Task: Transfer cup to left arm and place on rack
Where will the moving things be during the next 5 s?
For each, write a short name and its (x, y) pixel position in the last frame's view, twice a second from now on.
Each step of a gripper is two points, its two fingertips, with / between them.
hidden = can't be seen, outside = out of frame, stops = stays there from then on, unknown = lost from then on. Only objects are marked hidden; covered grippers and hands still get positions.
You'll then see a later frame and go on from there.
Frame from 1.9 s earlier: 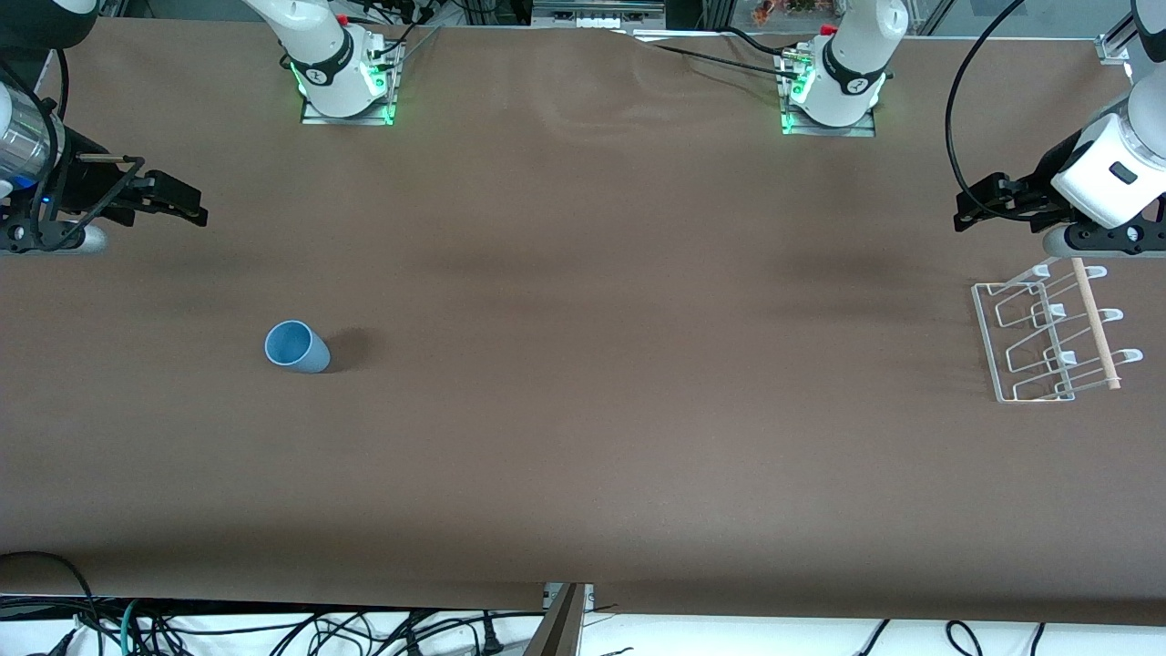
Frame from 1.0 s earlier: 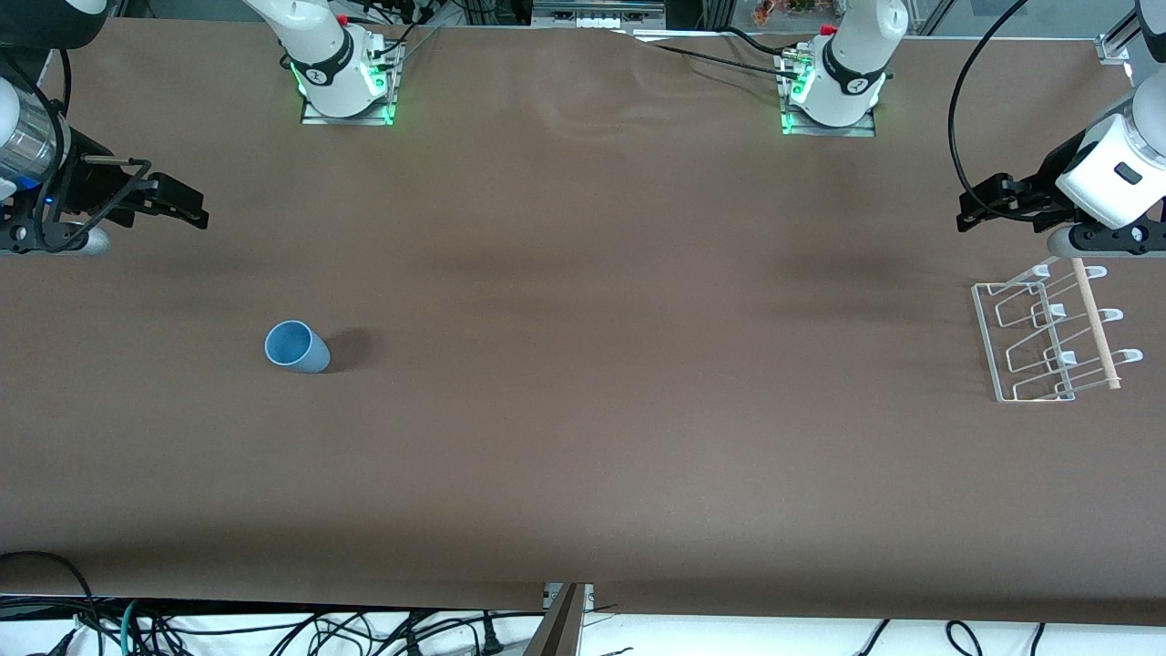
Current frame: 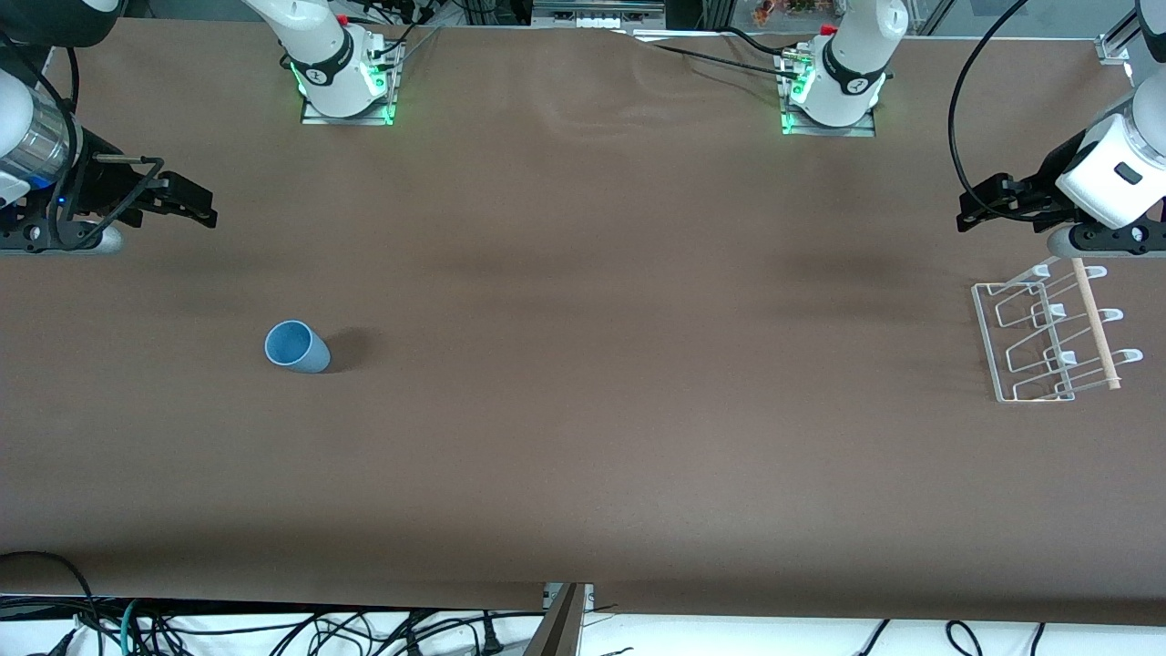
blue cup: (297, 346) (297, 346) (297, 346) (297, 346) (297, 346) (297, 346) (297, 346) (298, 346) (300, 346) (329, 339) (455, 325)
robot's left gripper: (962, 225)/(1032, 225) (962, 225)/(1032, 225) (962, 225)/(1032, 225) (960, 224)/(1030, 225) (959, 224)/(1028, 225) (959, 224)/(1028, 225) (958, 224)/(1028, 225) (958, 224)/(1028, 225) (958, 224)/(1028, 225) (954, 223)/(1024, 225) (937, 227)/(1006, 230)
robot's right gripper: (143, 221)/(211, 221) (143, 221)/(211, 221) (143, 221)/(211, 221) (154, 271)/(220, 270) (181, 329)/(238, 326) (223, 342)/(275, 338) (230, 345)/(281, 341) (246, 350)/(285, 346) (272, 348)/(275, 348) (296, 332)/(299, 332) (424, 308)/(426, 310)

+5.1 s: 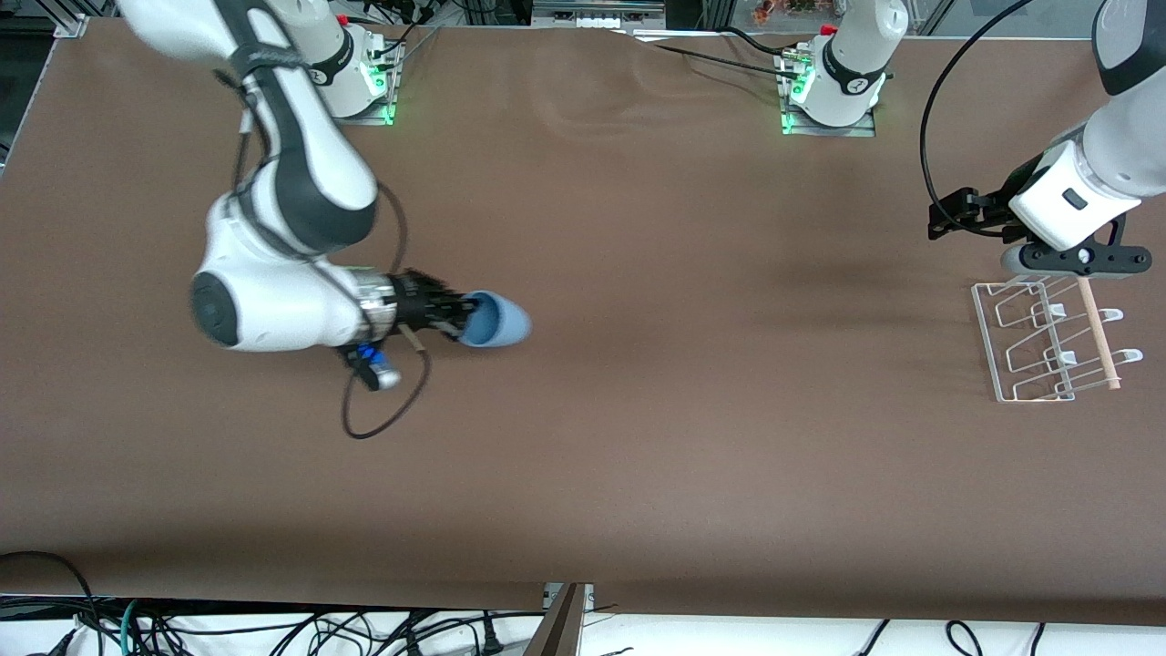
blue cup: (494, 321) (633, 282) (687, 241) (700, 236) (702, 239) (707, 242) (706, 241) (750, 229) (814, 212) (921, 214) (1012, 232)
robot's left gripper: (934, 232)/(1002, 235) (881, 242)/(929, 270) (866, 261)/(876, 322) (802, 228)/(807, 301) (719, 210)/(730, 279) (704, 212)/(720, 279) (694, 225)/(708, 278) (698, 215)/(709, 268) (780, 194)/(786, 248) (917, 183)/(925, 233) (1026, 202)/(1049, 241)
robot's right gripper: (468, 303)/(470, 305) (615, 261)/(618, 264) (676, 211)/(678, 214) (683, 214)/(685, 217) (686, 215)/(688, 218) (690, 218)/(692, 221) (693, 215)/(695, 218) (687, 211)/(700, 230) (650, 200)/(680, 245) (504, 199)/(545, 237) (314, 240)/(357, 279)

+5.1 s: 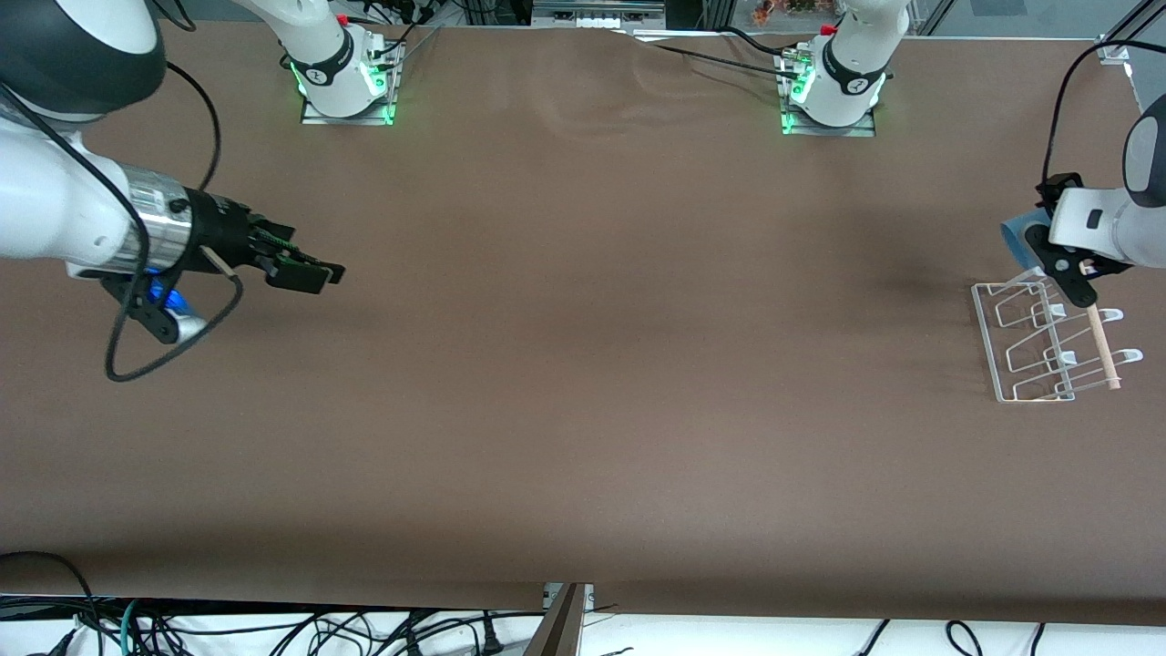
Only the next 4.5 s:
blue cup: (1031, 237) hidden hidden hidden hidden hidden hidden (1013, 288) stops
robot's left gripper: (1047, 204)/(1075, 241) (1106, 210)/(1143, 244) (1081, 219)/(1119, 250) (1076, 225)/(1114, 253) (1058, 231)/(1097, 261) (1046, 236)/(1099, 270) (985, 219)/(1059, 238) (953, 212)/(1032, 225) (931, 246)/(1000, 251) (958, 238)/(1026, 237)
robot's right gripper: (291, 236)/(337, 273) (209, 238)/(258, 266) (197, 209)/(259, 225) (147, 206)/(212, 213) (130, 215)/(196, 220) (117, 224)/(184, 222) (119, 228)/(186, 225) (113, 241)/(182, 237) stops

